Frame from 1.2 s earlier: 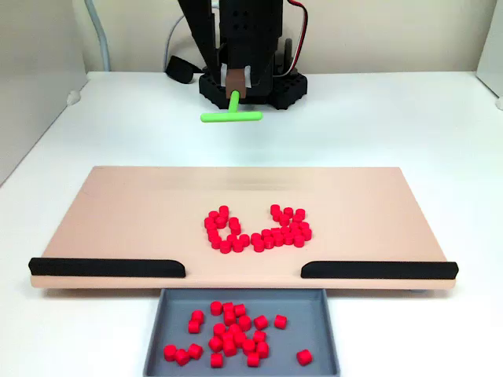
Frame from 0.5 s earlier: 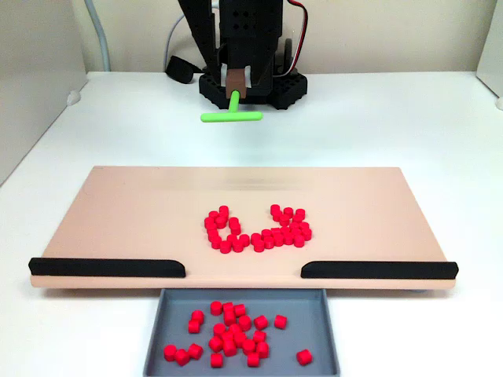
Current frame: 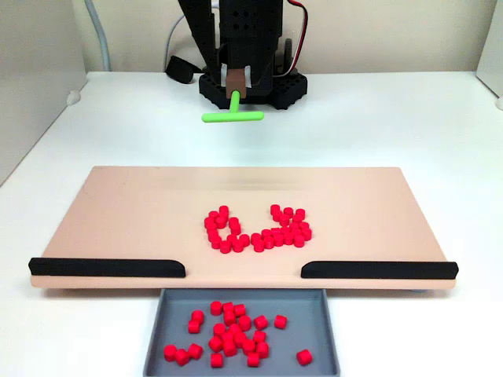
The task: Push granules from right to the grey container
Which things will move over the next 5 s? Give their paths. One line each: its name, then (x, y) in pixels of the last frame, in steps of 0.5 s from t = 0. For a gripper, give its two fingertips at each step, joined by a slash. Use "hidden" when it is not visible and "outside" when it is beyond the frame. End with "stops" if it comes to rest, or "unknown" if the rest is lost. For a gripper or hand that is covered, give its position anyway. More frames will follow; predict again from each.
green T-shaped pusher with brown handle: (234, 98) (234, 98) (234, 100) (233, 102) (182, 109) (146, 148) (128, 161) (122, 181) (122, 200) (131, 218) (140, 231)
gripper: (227, 80)/(236, 81) (227, 80)/(236, 81) (227, 81)/(236, 81) (220, 85)/(229, 85) (163, 88)/(173, 87) (116, 136)/(126, 135) (98, 152)/(107, 149) (79, 171)/(86, 166) (79, 195)/(85, 190) (92, 217)/(97, 211) (97, 233)/(102, 227)

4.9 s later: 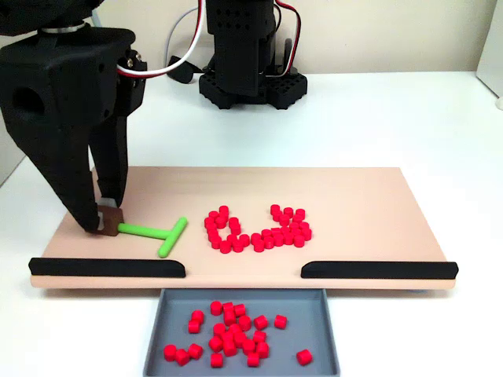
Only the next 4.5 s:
green T-shaped pusher with brown handle: (139, 231) (141, 233) (154, 238) (166, 242) (178, 247) (202, 256) (227, 248) (263, 168) (271, 114) (264, 112)
red granule: (226, 247) (226, 247) (229, 250) (233, 252) (237, 254) (255, 285) (270, 310) stops
red granule: (216, 243) (216, 243) (220, 245) (224, 247) (228, 250) (245, 255) (259, 260) stops
red granule: (213, 236) (213, 236) (218, 236) (223, 236) (228, 236) (228, 236) (231, 235) (240, 234) stops
red granule: (211, 229) (211, 229) (212, 229) (212, 229) (213, 229) hidden hidden (228, 228) stops
gripper: (98, 232)/(104, 226) (102, 235)/(107, 229) (112, 238)/(117, 232) (126, 240)/(133, 234) (138, 240)/(146, 235) (163, 243)/(172, 239) (204, 244)/(214, 242) (256, 153)/(267, 154) (264, 100)/(273, 101) (254, 98)/(264, 99)

